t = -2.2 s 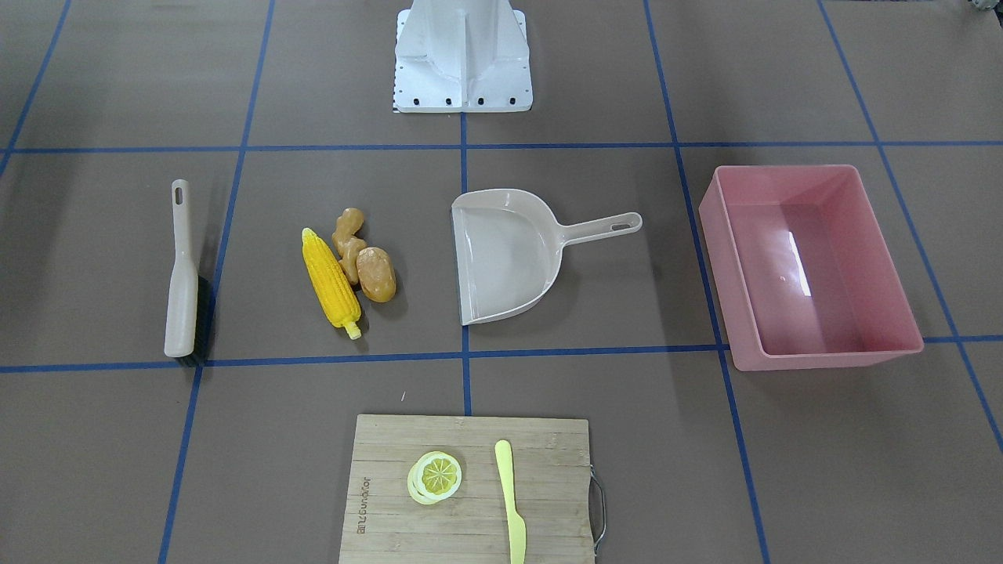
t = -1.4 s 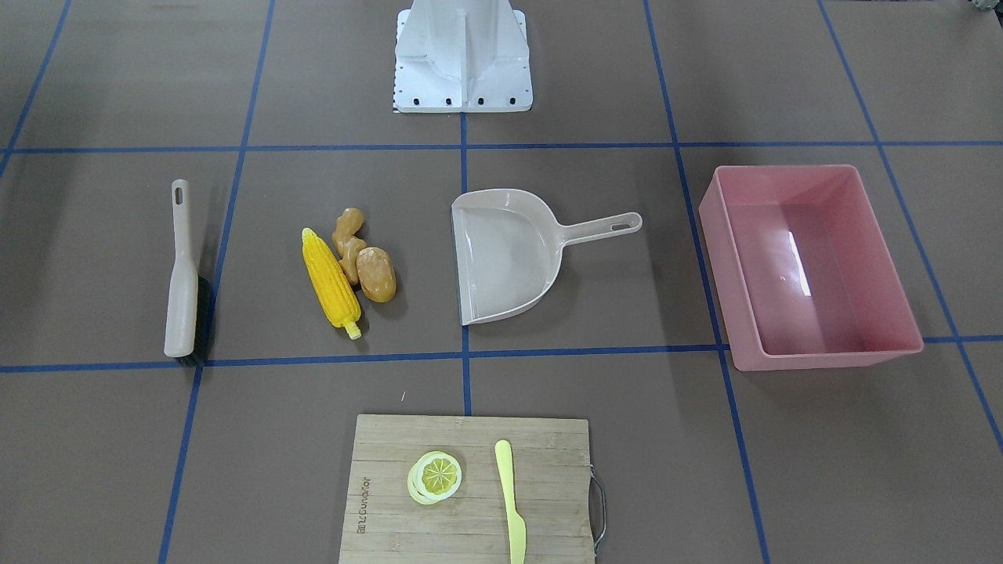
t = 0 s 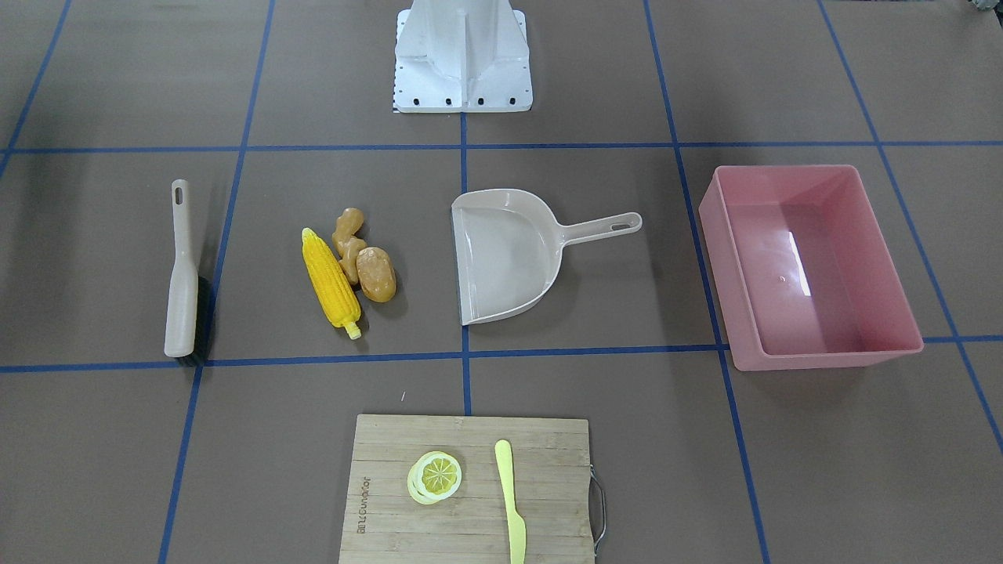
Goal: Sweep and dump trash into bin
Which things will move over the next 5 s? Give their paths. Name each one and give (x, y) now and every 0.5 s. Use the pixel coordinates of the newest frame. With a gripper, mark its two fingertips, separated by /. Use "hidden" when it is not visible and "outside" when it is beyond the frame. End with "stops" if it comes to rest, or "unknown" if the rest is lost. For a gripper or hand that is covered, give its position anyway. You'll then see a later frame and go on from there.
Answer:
hand brush with black bristles: (186, 290) (186, 290) (186, 290) (186, 290) (186, 290) (186, 290) (186, 290) (183, 291) (180, 292) (173, 298) (163, 308)
robot's left gripper: outside outside outside outside (934, 237)/(865, 191) (803, 244)/(752, 193) (697, 240)/(662, 188) (632, 235)/(610, 185) (593, 242)/(579, 194) (597, 256)/(584, 209) (609, 265)/(596, 220)
robot's right gripper: outside (35, 236)/outside (143, 214)/(81, 218) (176, 205)/(116, 209) (204, 196)/(146, 199) (214, 197)/(156, 200) (211, 204)/(157, 208) (198, 208)/(166, 209) (197, 210)/(170, 211) (195, 211)/(177, 211) (182, 220)/(164, 221)

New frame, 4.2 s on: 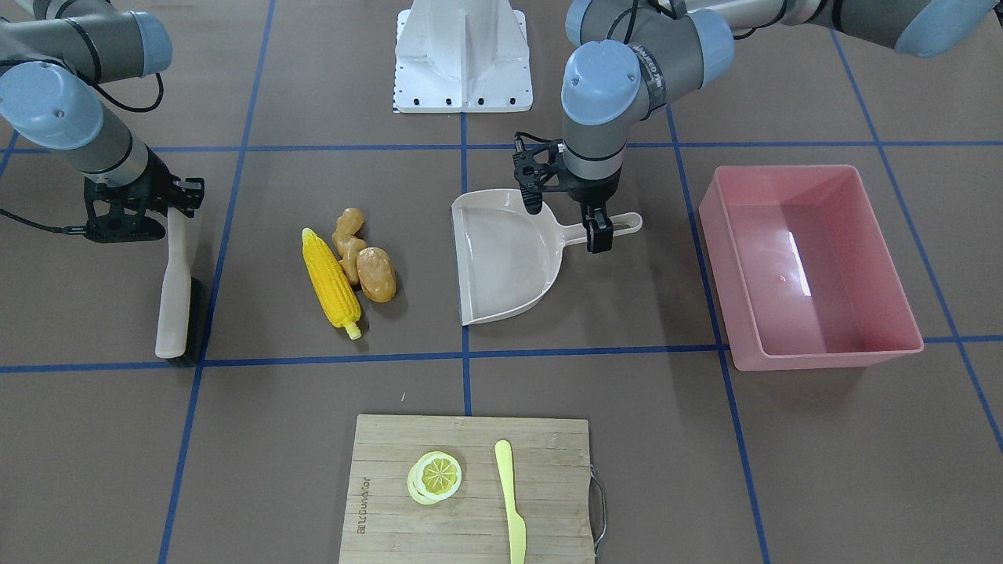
hand brush with black bristles: (179, 293) (168, 303) (158, 312) (147, 312) (128, 308) (122, 301) (138, 289) (154, 276) (170, 276) (247, 279) (269, 265)
beige dustpan: (512, 252) (512, 252) (512, 252) (513, 252) (517, 252) (512, 254) (495, 257) (477, 261) (465, 264) stops
robot's left gripper: (594, 249)/(581, 202) (603, 261)/(590, 215) (610, 267)/(597, 222) (610, 262)/(601, 231) (609, 250)/(604, 234) (610, 244)/(605, 227) (574, 253)/(570, 236) (561, 254)/(557, 236) stops
robot's right gripper: (195, 210)/(174, 211) (193, 213)/(176, 213) (175, 225)/(157, 226) (159, 220)/(140, 223) (140, 213)/(122, 217) (149, 204)/(131, 208) (175, 188)/(158, 193) (181, 164)/(167, 170) (183, 178)/(171, 184) (262, 195)/(252, 201) (289, 174)/(279, 180)

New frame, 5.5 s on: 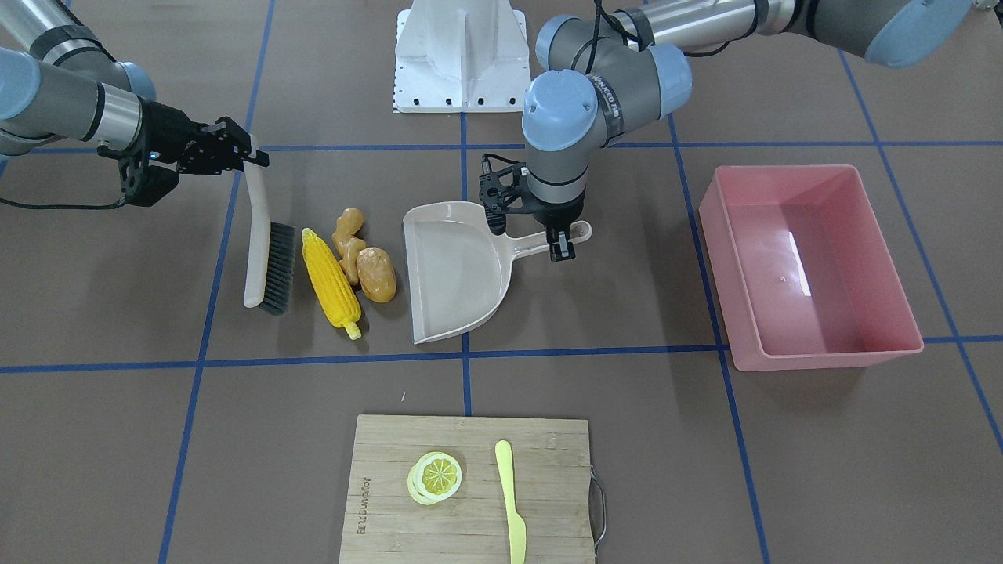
hand brush with black bristles: (263, 246) (268, 220) (283, 209) (293, 212) (299, 226) (302, 240) (273, 263) (293, 275) (330, 270) (370, 263) (409, 256)
yellow corn cob: (331, 282) (331, 282) (334, 282) (338, 283) (343, 285) (348, 287) (348, 287) (348, 287) (381, 284) (417, 281) (453, 278)
brown potato: (376, 274) (376, 274) (380, 274) (386, 276) (392, 279) (398, 282) (398, 282) (398, 282) (427, 278) (459, 274) (492, 270)
tan ginger root: (349, 244) (349, 244) (356, 242) (365, 242) (377, 242) (387, 243) (387, 243) (387, 243) (399, 236) (413, 229) (426, 222)
robot's right gripper: (263, 156)/(253, 163) (261, 135)/(252, 142) (276, 125)/(268, 132) (298, 127)/(290, 134) (317, 136)/(308, 143) (299, 155)/(290, 161) (286, 179)/(277, 184) (323, 190)/(313, 194) (359, 183)/(348, 187) (397, 175)/(386, 180) (430, 172)/(419, 177)

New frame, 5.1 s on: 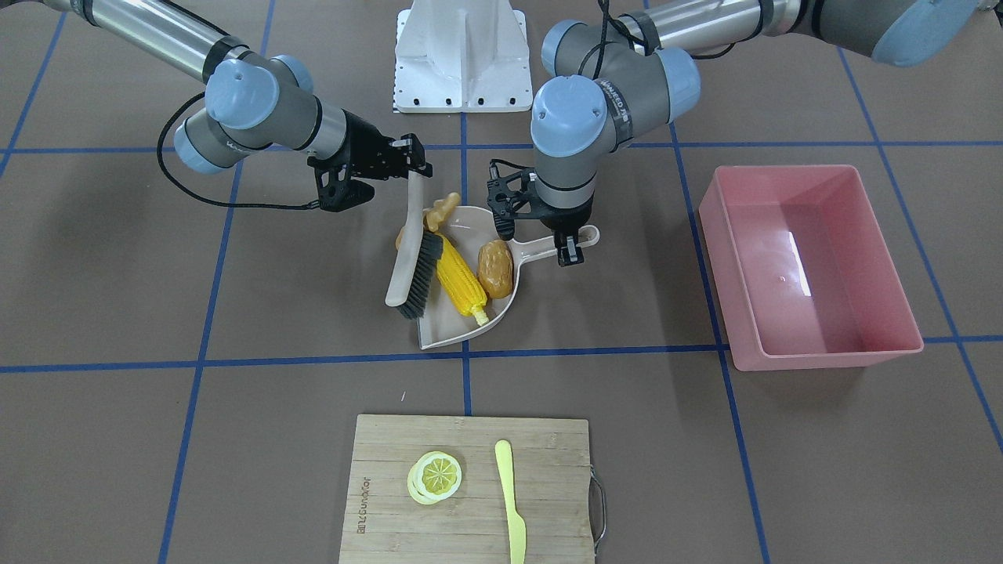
hand brush with black bristles: (414, 255) (378, 250) (342, 245) (334, 222) (350, 184) (364, 149) (369, 146) (374, 144) (382, 147) (393, 161) (404, 173)
beige dustpan: (473, 273) (475, 273) (476, 273) (478, 271) (480, 267) (482, 262) (479, 253) (476, 243) (474, 234) (475, 227) (476, 221)
yellow corn cob: (458, 277) (459, 275) (460, 272) (462, 269) (465, 264) (467, 259) (463, 250) (459, 241) (457, 233) (459, 226) (461, 221)
brown potato: (495, 269) (498, 269) (500, 268) (503, 266) (504, 263) (506, 259) (502, 250) (498, 241) (496, 233) (497, 226) (498, 221)
tan ginger root: (428, 221) (420, 218) (413, 215) (409, 213) (409, 213) (409, 213) (407, 212) (404, 211) (404, 211) (408, 213) (412, 216)
robot's left gripper: (565, 264)/(561, 247) (565, 264)/(561, 247) (566, 263)/(562, 246) (577, 262)/(573, 245) (577, 260)/(574, 242) (576, 257)/(573, 240) (566, 247)/(564, 230) (562, 239)/(561, 222) (563, 235)/(562, 218) (564, 228)/(563, 211) (565, 225)/(564, 209)
robot's right gripper: (432, 172)/(420, 176) (426, 166)/(413, 169) (381, 169)/(369, 172) (359, 127)/(348, 127) (393, 103)/(383, 101) (414, 74)/(403, 72) (418, 68)/(407, 65) (422, 67)/(411, 64) (423, 74)/(412, 72) (437, 88)/(425, 87) (442, 96)/(430, 95)

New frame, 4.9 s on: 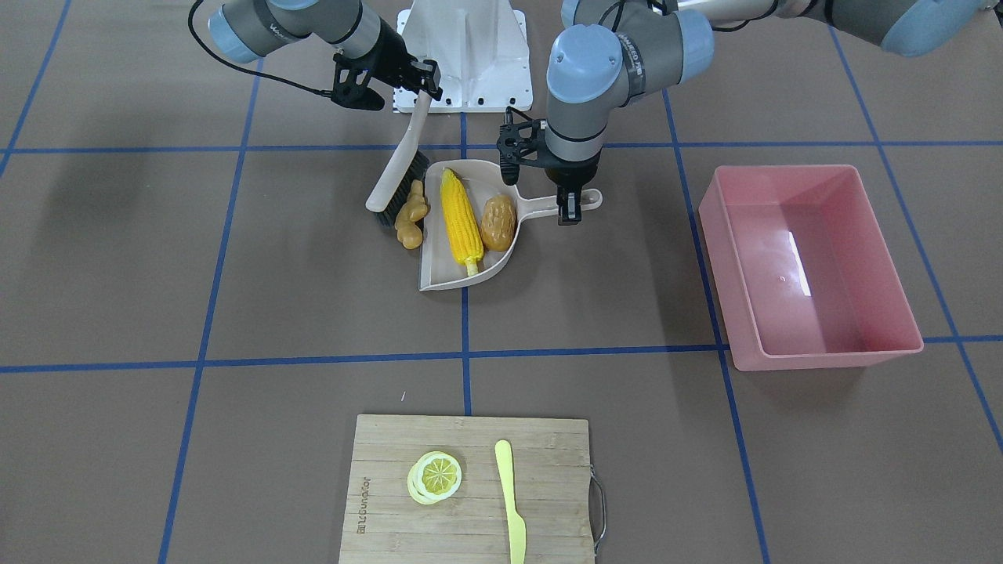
hand brush with black bristles: (403, 172) (411, 175) (419, 177) (423, 180) (417, 183) (400, 194) (382, 206) (356, 221) (295, 247) (226, 267) (144, 271)
beige dustpan: (476, 221) (476, 221) (476, 221) (476, 221) (475, 219) (474, 219) (473, 219) (471, 219) (467, 219) (461, 218) (455, 215)
yellow corn cob: (461, 221) (461, 221) (462, 221) (462, 221) (461, 219) (460, 219) (459, 218) (457, 218) (453, 218) (447, 217) (441, 213)
tan ginger root: (411, 215) (419, 224) (427, 234) (432, 242) (431, 246) (429, 246) (428, 246) (426, 246) (422, 246) (416, 245) (411, 244)
robot's left gripper: (565, 225)/(564, 209) (565, 225)/(564, 208) (566, 225)/(565, 209) (566, 225)/(566, 209) (565, 225)/(565, 209) (566, 228)/(565, 212) (565, 230)/(565, 214) (560, 230)/(560, 214) (556, 228)/(555, 213) (549, 225)/(548, 210) (544, 219)/(542, 203)
robot's right gripper: (441, 95)/(430, 94) (446, 96)/(434, 96) (453, 99)/(441, 100) (452, 101)/(440, 102) (446, 104)/(434, 105) (443, 107)/(430, 107) (433, 107)/(420, 107) (383, 135)/(368, 136) (307, 170)/(291, 171) (215, 179)/(198, 181) (157, 184)/(140, 185)

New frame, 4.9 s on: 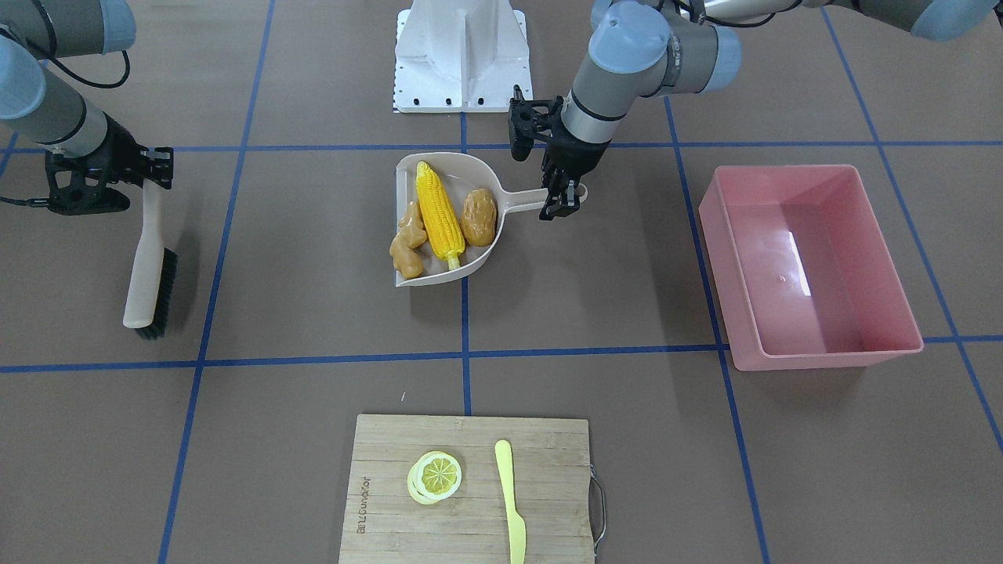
hand brush with black bristles: (150, 269) (112, 280) (77, 290) (82, 291) (88, 292) stops
beige dustpan: (453, 215) (464, 216) (483, 220) (577, 242) (671, 264) (755, 271) (818, 241) (861, 194) (864, 182) (868, 171) (870, 165)
yellow corn cob: (439, 213) (451, 215) (471, 218) (565, 240) (660, 262) (744, 269) (806, 240) (850, 194) (853, 184) (856, 175) (857, 169)
brown potato: (478, 216) (494, 215) (516, 216) (608, 230) (699, 245) (780, 245) (836, 214) (875, 170) (879, 158) (883, 146) (885, 139)
tan ginger root: (409, 243) (423, 247) (444, 253) (544, 277) (643, 301) (733, 309) (801, 280) (848, 232) (848, 223) (848, 215) (848, 210)
robot's left gripper: (545, 220)/(543, 204) (542, 217)/(538, 201) (585, 214)/(576, 198) (653, 229)/(641, 214) (766, 238)/(748, 222) (855, 227)/(833, 212) (904, 191)/(881, 177) (937, 141)/(915, 128) (944, 116)/(923, 105) (944, 106)/(923, 94) (946, 90)/(926, 78)
robot's right gripper: (167, 182)/(150, 184) (112, 196)/(94, 197) (105, 202)/(87, 203) (114, 209)/(96, 210) (122, 210)/(90, 211) (129, 211)/(71, 213) (78, 235)/(15, 237) outside outside outside outside

